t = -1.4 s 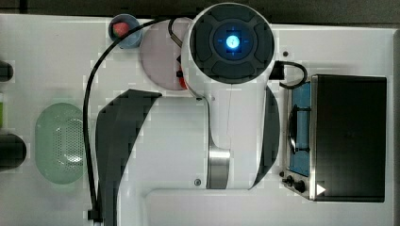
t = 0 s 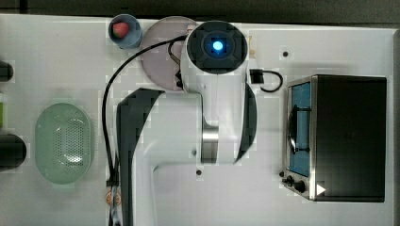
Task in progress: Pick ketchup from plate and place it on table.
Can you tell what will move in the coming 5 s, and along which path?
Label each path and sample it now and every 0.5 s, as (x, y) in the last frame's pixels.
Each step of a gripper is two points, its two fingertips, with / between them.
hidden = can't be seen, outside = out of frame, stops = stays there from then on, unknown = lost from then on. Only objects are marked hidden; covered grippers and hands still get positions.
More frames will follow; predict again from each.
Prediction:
gripper: (218, 111)/(190, 88) (214, 94)/(185, 79) (211, 79)/(182, 72) (208, 75)/(181, 70) (207, 65)/(182, 62) (202, 63)/(178, 60) (198, 62)/(181, 60) (202, 65)/(183, 63) (225, 70)/(201, 65) (232, 104)/(209, 97) (222, 143)/(204, 137)

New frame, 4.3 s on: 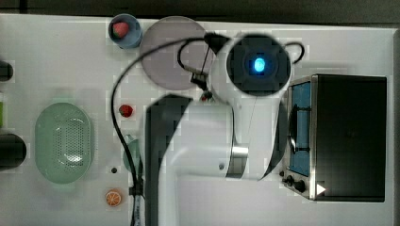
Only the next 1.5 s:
red ketchup bottle: (219, 82) hidden (214, 119) (214, 119)
gripper: (234, 93)/(209, 85) (225, 133)/(206, 127) (221, 142)/(204, 137) (226, 128)/(201, 119)

